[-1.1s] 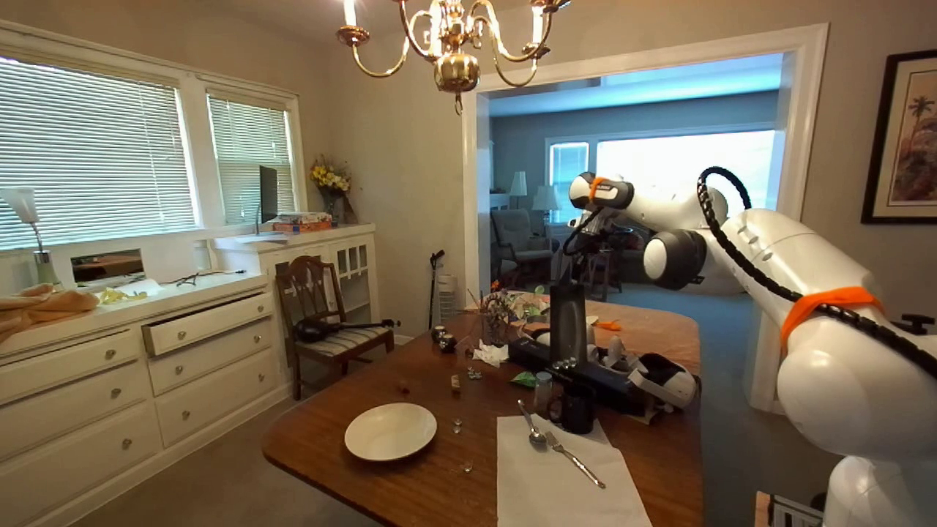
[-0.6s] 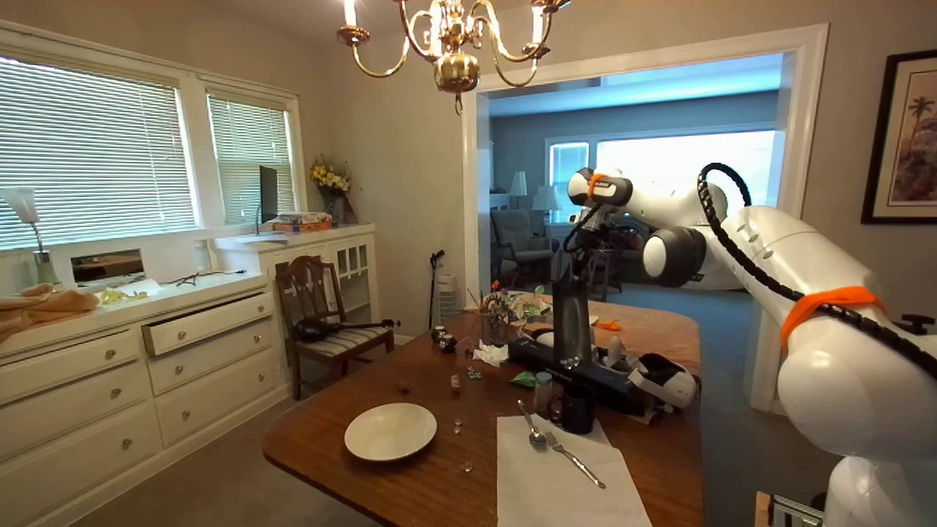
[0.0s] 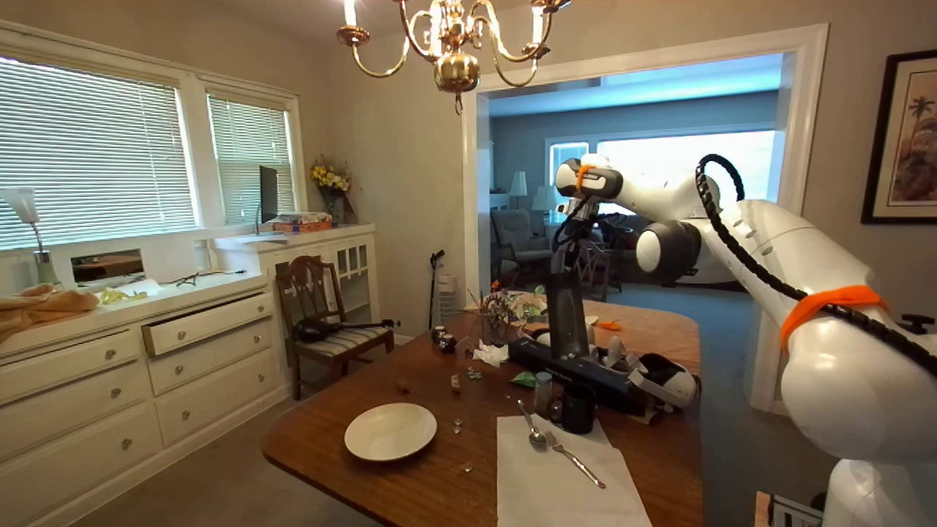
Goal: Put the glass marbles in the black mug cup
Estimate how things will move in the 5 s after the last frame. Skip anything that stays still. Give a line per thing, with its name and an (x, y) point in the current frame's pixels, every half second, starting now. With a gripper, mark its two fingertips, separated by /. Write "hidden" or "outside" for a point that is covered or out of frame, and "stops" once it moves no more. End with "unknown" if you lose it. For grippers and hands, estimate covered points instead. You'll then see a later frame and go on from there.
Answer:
black rectangular tray: (567, 315) (564, 312) (548, 319) (529, 324) (511, 329) (500, 337) (516, 362) (518, 386) (518, 417) (531, 434) (529, 439)
gripper: (568, 279)/(568, 279) (567, 275)/(567, 276) (563, 279)/(563, 278) (543, 282)/(543, 281) (521, 292)/(521, 292) (517, 319)/(517, 318) (530, 339)/(530, 338) (523, 362)/(523, 361) (517, 386)/(517, 386) (523, 398)/(524, 398) (519, 400)/(519, 400)

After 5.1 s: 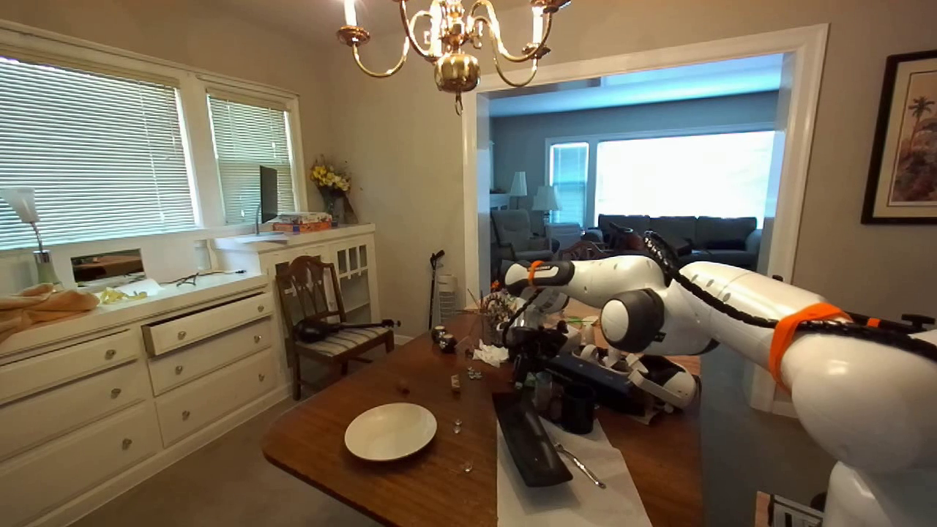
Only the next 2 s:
black rectangular tray: (529, 439) (512, 446) (507, 457) stops
gripper: (517, 401)/(518, 400) (502, 404)/(502, 404) (495, 417)/(495, 416) (499, 414)/(502, 412) (520, 364)/(523, 368)

